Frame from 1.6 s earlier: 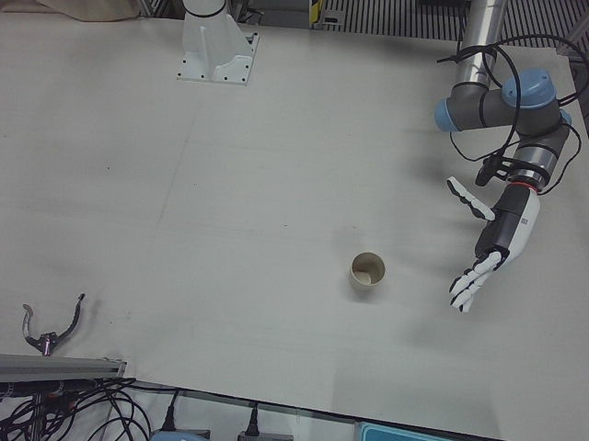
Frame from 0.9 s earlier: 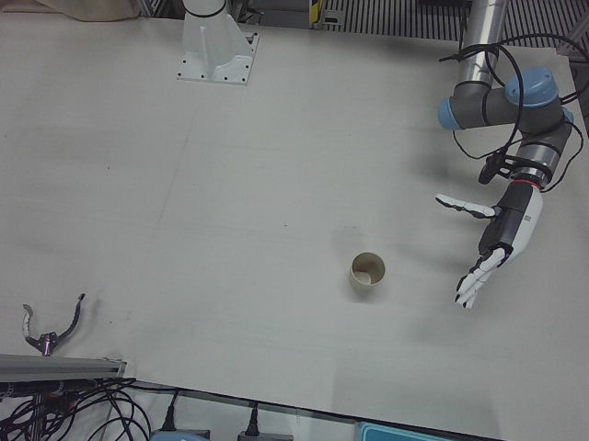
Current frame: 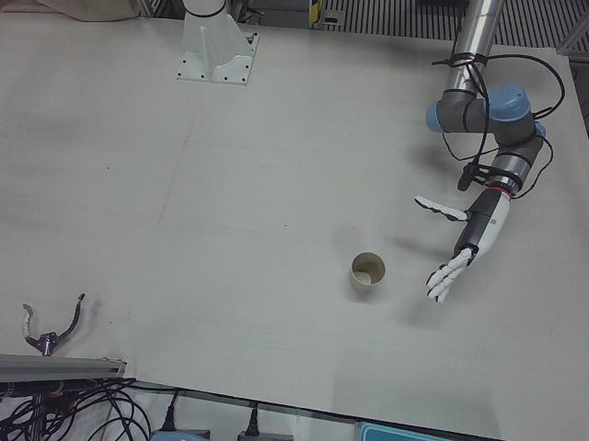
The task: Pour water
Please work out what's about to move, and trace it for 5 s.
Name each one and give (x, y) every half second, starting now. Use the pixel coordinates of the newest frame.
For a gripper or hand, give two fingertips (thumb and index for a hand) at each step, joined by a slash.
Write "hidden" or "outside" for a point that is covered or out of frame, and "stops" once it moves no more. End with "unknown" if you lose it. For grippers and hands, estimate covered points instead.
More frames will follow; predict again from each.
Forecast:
beige cup: (367, 272) (367, 272) (367, 272) (367, 272) (362, 269) (357, 267) (348, 269) stops
right robot hand: (415, 198)/(427, 286) (407, 206)/(417, 291) (399, 213)/(407, 297) (390, 220)/(397, 302) (370, 223)/(371, 301) (348, 225)/(344, 301) (339, 231)/(333, 304) (332, 245)/(330, 308) (332, 249)/(332, 299) (331, 253)/(333, 291) (330, 257)/(334, 282)

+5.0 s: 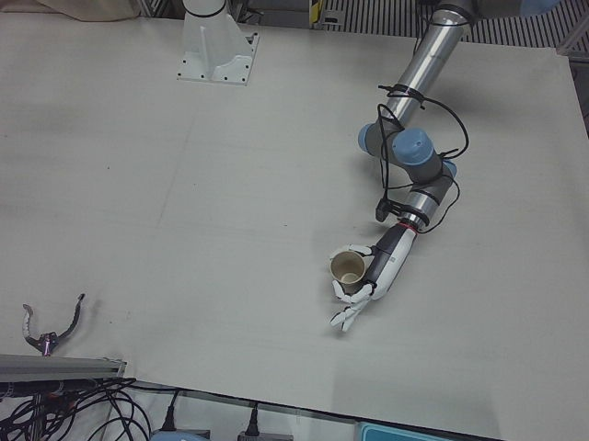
beige cup: (348, 271) (344, 263) (340, 255) (327, 246) (321, 241) stops
right robot hand: (330, 257)/(334, 282) (325, 250)/(330, 274) (319, 242)/(324, 266) (307, 232)/(311, 256) (301, 226)/(305, 251) stops
two-pronged metal gripper: (25, 306)/(83, 295) (21, 316)/(80, 320) (17, 324)/(78, 341) outside outside outside outside outside outside outside outside

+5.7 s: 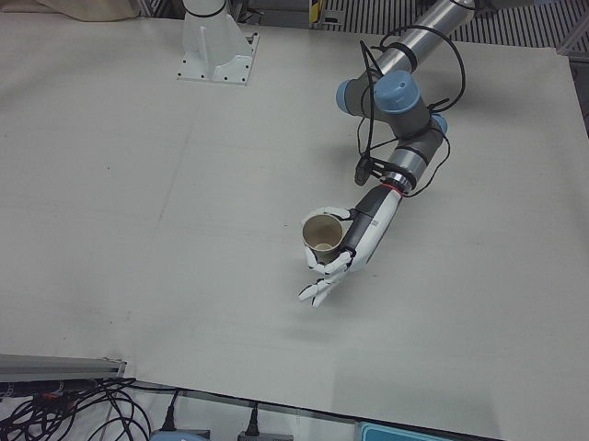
beige cup: (323, 238) (331, 236) (332, 236) (332, 236) (330, 235) (312, 231) (291, 227) (272, 223) (254, 221) (237, 220) (211, 213)
right robot hand: (302, 223)/(306, 248) (309, 221)/(315, 246) (310, 221)/(315, 246) (311, 221)/(316, 246) (309, 221)/(313, 245) (293, 216)/(295, 241) (274, 210)/(273, 236) (256, 206)/(252, 232) (241, 204)/(234, 230) (226, 201)/(216, 227) (202, 195)/(189, 220)

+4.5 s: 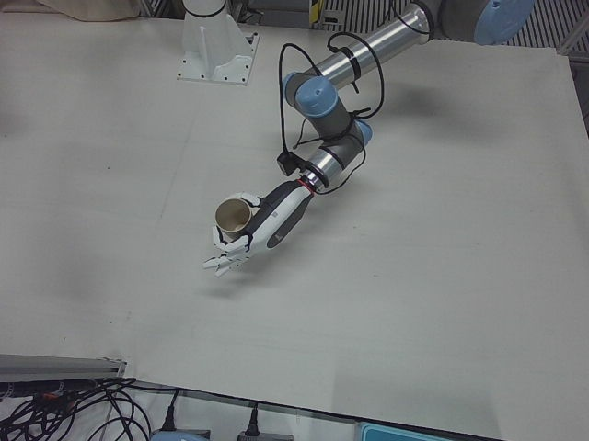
beige cup: (236, 220) (210, 213) (184, 206) (158, 200) (117, 188) (93, 182) (83, 181) (79, 179) (75, 176) (71, 174) (68, 166)
right robot hand: (225, 201)/(214, 227) (200, 195)/(187, 220) (176, 188)/(160, 212) (152, 182)/(133, 205) (114, 170)/(90, 191) (92, 165)/(66, 185) (83, 164)/(55, 184) (80, 161)/(50, 181) (76, 158)/(46, 179) (73, 155)/(42, 177) (67, 147)/(37, 169)

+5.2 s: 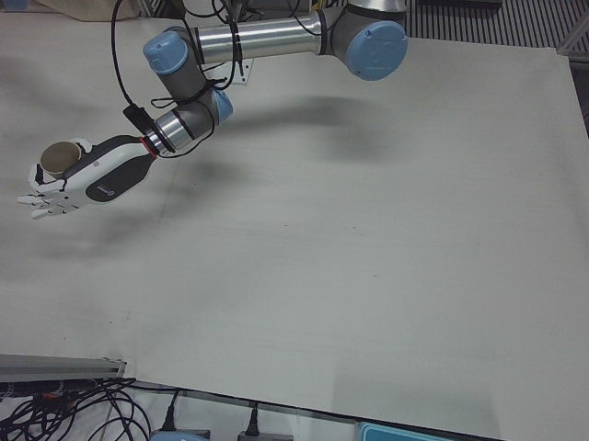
beige cup: (66, 163) (98, 174) (129, 186) (160, 198) (216, 203) (272, 208) (315, 229) (347, 247) (368, 258) (381, 266) (381, 268)
right robot hand: (64, 143)/(35, 165) (95, 153)/(65, 178) (125, 163)/(95, 191) (155, 173)/(125, 204) (206, 179)/(184, 210) (258, 185)/(244, 215) (299, 209)/(294, 236) (329, 229)/(329, 254) (351, 242)/(351, 266) (364, 251)/(365, 274) (365, 253)/(365, 277)

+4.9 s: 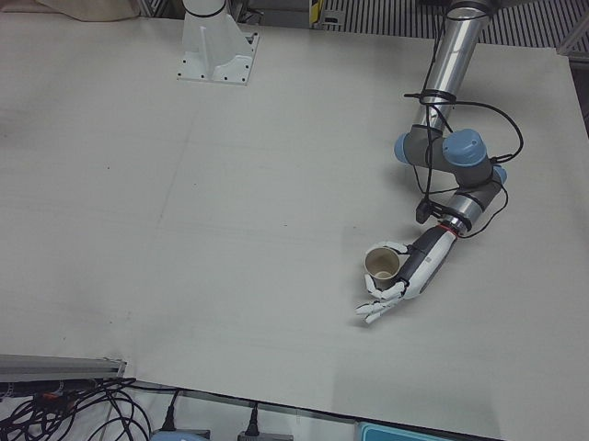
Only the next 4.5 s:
right robot hand: (365, 253)/(366, 276) (363, 253)/(359, 281) (361, 254)/(351, 286) (367, 246)/(358, 297) (374, 237)/(367, 308) (385, 230)/(380, 317) (400, 225)/(398, 326) (415, 220)/(415, 334) stops

